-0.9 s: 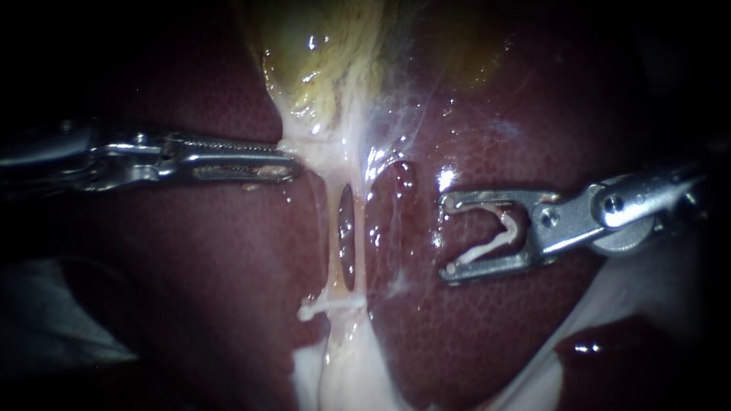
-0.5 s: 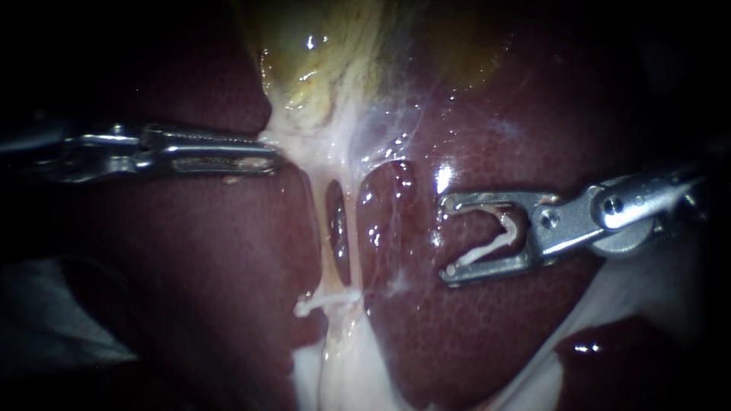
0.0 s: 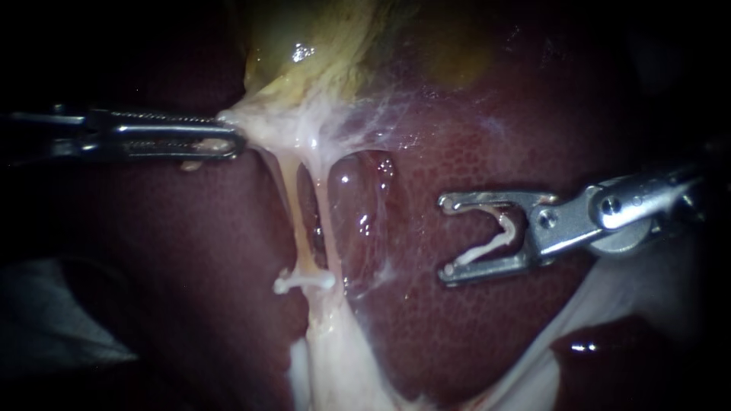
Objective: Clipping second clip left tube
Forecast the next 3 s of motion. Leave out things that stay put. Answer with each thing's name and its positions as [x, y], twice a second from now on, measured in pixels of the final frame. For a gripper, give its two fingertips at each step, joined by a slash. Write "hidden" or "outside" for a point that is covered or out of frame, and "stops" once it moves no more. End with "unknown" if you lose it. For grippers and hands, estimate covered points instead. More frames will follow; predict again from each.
open white surgical clip: [487, 235] [421, 266] [377, 273] [357, 272] [343, 277] [324, 289] [304, 301]
closed white surgical clip: [304, 282] [308, 284] [308, 284] [311, 283] [309, 288] [303, 297] [296, 307]
right gripper: [440, 202]/[440, 276] [378, 234]/[373, 306] [338, 243]/[331, 311] [322, 245]/[315, 307] [308, 253]/[303, 312] [285, 269]/[282, 325] [262, 284]/[261, 338]

